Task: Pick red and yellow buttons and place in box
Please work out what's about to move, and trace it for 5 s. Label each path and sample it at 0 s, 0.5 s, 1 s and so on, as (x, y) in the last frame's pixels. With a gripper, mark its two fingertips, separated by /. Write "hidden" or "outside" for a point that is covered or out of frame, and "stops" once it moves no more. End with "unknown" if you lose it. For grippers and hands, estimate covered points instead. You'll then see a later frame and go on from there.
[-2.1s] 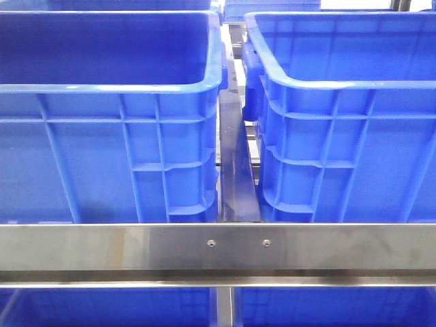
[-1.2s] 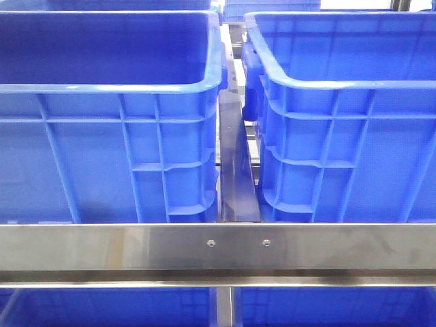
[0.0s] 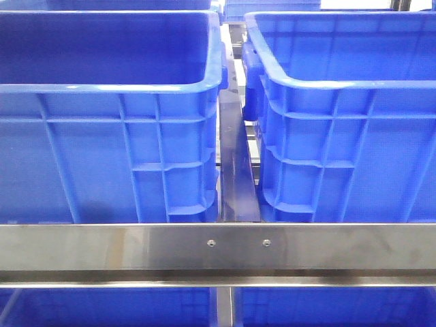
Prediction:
left gripper: outside outside (0, 8)/(18, 9) (49, 84)/(104, 87) (60, 129)/(110, 129) (68, 138)/(99, 138) (90, 78)/(110, 78) (111, 3)/(129, 3) outside outside outside

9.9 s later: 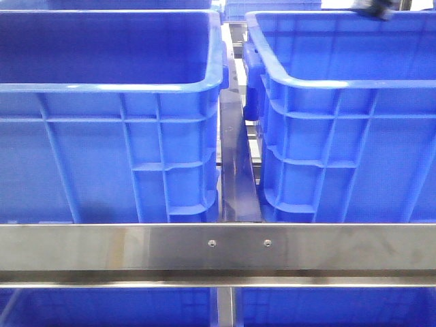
red push button: (375, 3) (388, 35) (358, 70) hidden hidden hidden hidden hidden hidden hidden hidden
right gripper: outside (383, 14)/(404, 14) (345, 54)/(371, 54) (336, 68)/(375, 69) (328, 83)/(379, 84) (328, 66)/(379, 67) outside outside outside outside outside

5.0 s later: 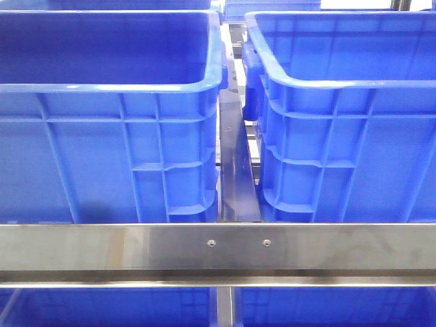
left gripper: outside (0, 64)/(10, 64) (0, 101)/(14, 101) (0, 134)/(28, 134) (0, 126)/(17, 125) (0, 40)/(16, 31) outside outside outside outside outside

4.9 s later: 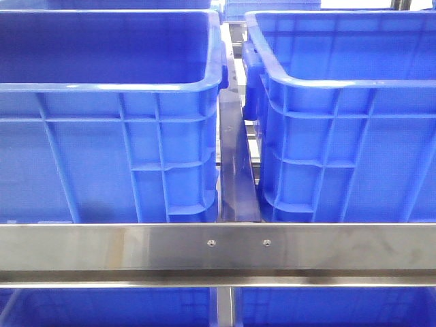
yellow push button: hidden hidden hidden hidden hidden (431, 5) (429, 60) (420, 79) hidden hidden (419, 90)
right gripper: outside outside outside outside outside outside (421, 40)/(435, 42) (407, 65)/(433, 66) (400, 76)/(435, 77) (401, 66)/(435, 67) (407, 42)/(435, 43)

